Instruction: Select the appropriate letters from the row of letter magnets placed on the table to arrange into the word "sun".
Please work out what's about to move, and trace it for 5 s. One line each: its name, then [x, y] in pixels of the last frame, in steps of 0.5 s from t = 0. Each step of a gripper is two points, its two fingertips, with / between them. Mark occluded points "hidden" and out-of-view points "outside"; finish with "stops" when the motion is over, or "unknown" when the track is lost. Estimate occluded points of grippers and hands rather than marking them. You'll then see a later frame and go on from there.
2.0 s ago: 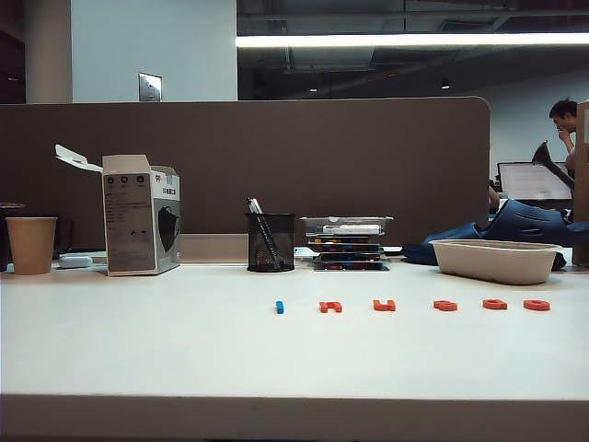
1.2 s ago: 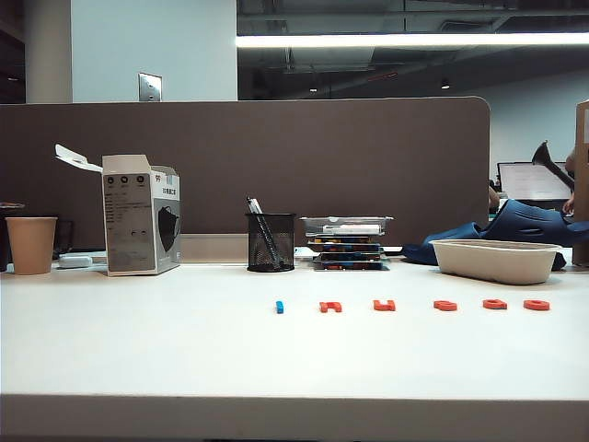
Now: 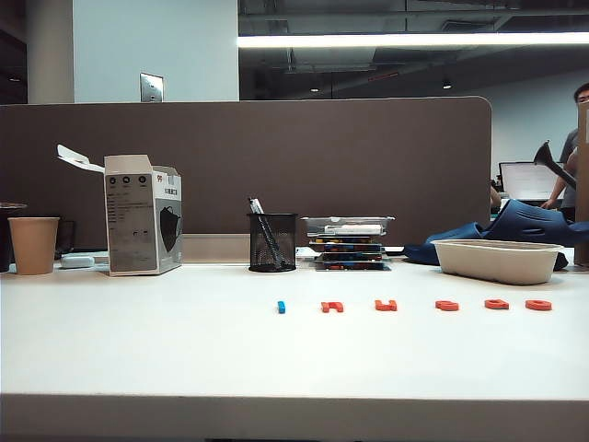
robot's right gripper: outside outside outside outside outside outside outside [480, 90]/[513, 101] [413, 201]/[456, 209] [420, 276]/[463, 280] [422, 291]/[466, 295]

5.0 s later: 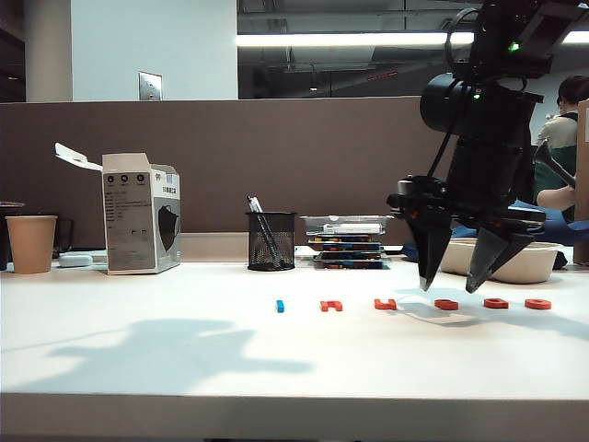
red letter s magnet: [445, 305] [445, 305] [445, 305] [454, 305] [454, 305] [455, 305] [453, 283] [442, 247] [424, 234] [379, 302] [357, 332]
robot's right gripper: [422, 291]/[466, 295] [417, 305]/[459, 308] [422, 311]/[461, 311] [435, 313]/[458, 313] [439, 313]/[455, 313] [439, 313]/[454, 313] [445, 312]/[461, 313] [431, 221]/[448, 224] [410, 238]/[429, 238] [343, 293]/[364, 295] [345, 334]/[366, 335]

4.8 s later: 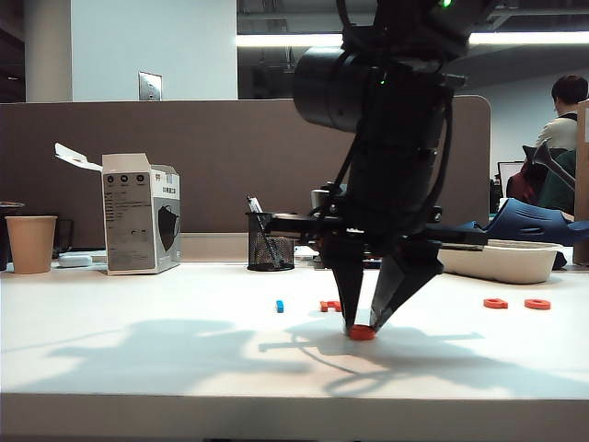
robot's right gripper: [350, 334]/[371, 335] [339, 336]/[360, 337] [325, 332]/[364, 336] [326, 318]/[380, 322] [301, 234]/[348, 239] [358, 252]/[403, 255] [361, 290]/[407, 292] [359, 305]/[404, 308] [363, 308]/[406, 310] [375, 310]/[401, 311] [378, 310]/[398, 311]

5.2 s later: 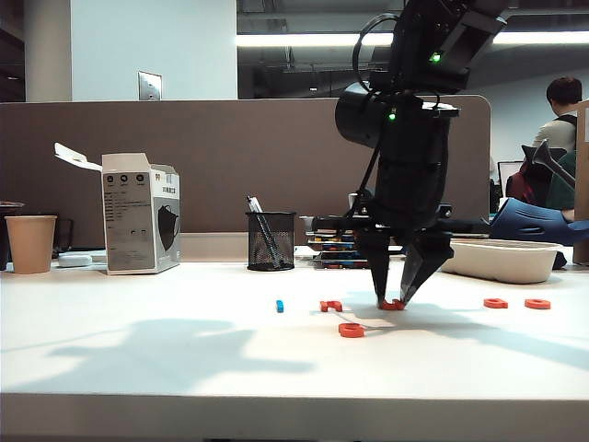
red letter u magnet: [392, 305] [394, 306] [406, 241] [447, 253] [424, 306] [422, 329] [419, 328] stops
robot's right gripper: [379, 310]/[397, 311] [380, 309]/[397, 310] [386, 240]/[403, 241] [439, 253]/[459, 254] [410, 304]/[431, 305] [406, 337]/[427, 338] [397, 339]/[433, 341] [390, 337]/[436, 341] [390, 337]/[436, 340] [390, 333]/[448, 334] [359, 274]/[411, 276]

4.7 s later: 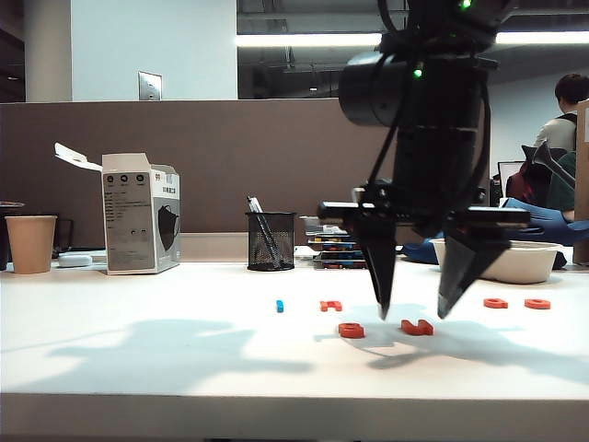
red letter n magnet: [331, 307] [331, 307] [331, 307] [331, 307] [331, 307] [333, 306] [334, 305] [339, 296] [378, 245] [445, 189] [497, 221]
robot's right gripper: [384, 318]/[440, 319] [339, 244]/[388, 249] [309, 266]/[356, 273] [303, 295]/[349, 300] [304, 307]/[350, 311] [306, 310]/[348, 314] [320, 312]/[341, 313] [316, 310]/[336, 312] [349, 240]/[369, 241] [433, 171]/[454, 171] [476, 213]/[500, 214]

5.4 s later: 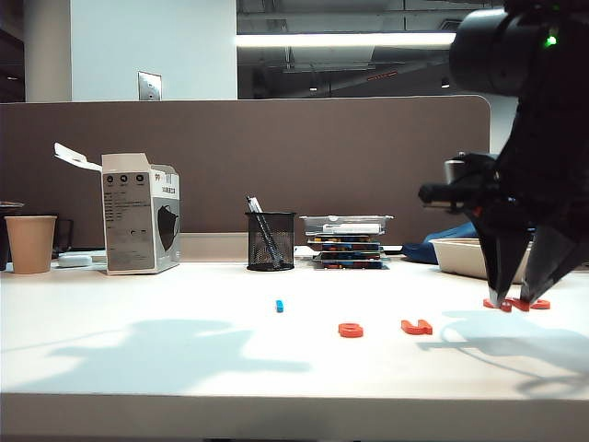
red letter n magnet: [513, 305] [509, 322] [507, 326] [503, 330] stops
robot's right gripper: [493, 300]/[520, 302] [492, 327]/[518, 328] [481, 326]/[529, 328] [455, 256]/[497, 258] [499, 109]/[500, 109] outside outside outside outside outside outside

